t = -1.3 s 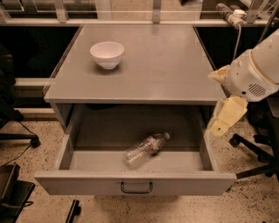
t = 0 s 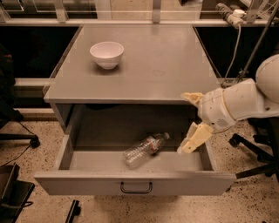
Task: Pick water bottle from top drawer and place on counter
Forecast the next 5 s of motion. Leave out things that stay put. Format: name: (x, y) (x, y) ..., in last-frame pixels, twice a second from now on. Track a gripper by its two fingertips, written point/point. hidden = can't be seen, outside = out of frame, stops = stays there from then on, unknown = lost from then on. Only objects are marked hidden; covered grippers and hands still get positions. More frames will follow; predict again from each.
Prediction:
robot gripper with yellow fingers: (181, 95)/(179, 152) (178, 96)/(175, 152) (174, 96)/(172, 152) (190, 100)/(181, 159) (185, 102)/(174, 161) (171, 105)/(162, 160) (161, 111)/(152, 163) (157, 114)/(147, 164) (153, 115)/(143, 164) (151, 116)/(142, 164) (151, 120)/(143, 168)

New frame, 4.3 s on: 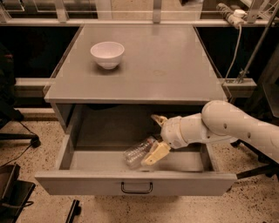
clear plastic water bottle: (146, 149) (146, 149) (146, 149) (146, 149) (146, 149) (144, 151) (142, 153) (141, 150) (140, 146) (148, 149) (155, 153)
robot gripper with yellow fingers: (151, 116)/(143, 164) (151, 118)/(143, 166) (151, 122)/(144, 169) (151, 125)/(145, 170) (150, 127)/(146, 170) (147, 130)/(141, 167) (144, 135)/(139, 166) (145, 133)/(139, 159) (146, 132)/(139, 153) (155, 137)/(148, 157) (165, 142)/(157, 162)

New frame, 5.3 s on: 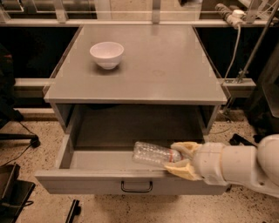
clear plastic water bottle: (160, 155) (169, 147) (170, 143) (157, 116) (141, 83) (145, 78) (156, 69) (170, 59) (179, 61) (177, 70) (176, 73)
robot gripper with yellow fingers: (171, 146)/(163, 165) (181, 139)/(173, 158) (182, 135)/(174, 154) (168, 104)/(162, 125) (153, 67)/(149, 91) (156, 62)/(152, 85) (167, 54)/(163, 77) (182, 46)/(177, 67) (190, 51)/(184, 69) (187, 60)/(181, 77) (184, 64)/(178, 80)

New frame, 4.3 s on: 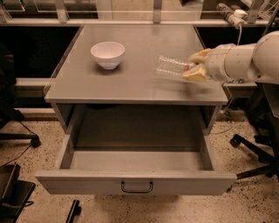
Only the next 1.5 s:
clear plastic water bottle: (178, 68) (176, 72) (176, 74) (177, 75)
robot gripper with yellow fingers: (188, 59)/(182, 76) (185, 62)/(179, 79) (188, 57)/(177, 85) (195, 47)/(176, 92)

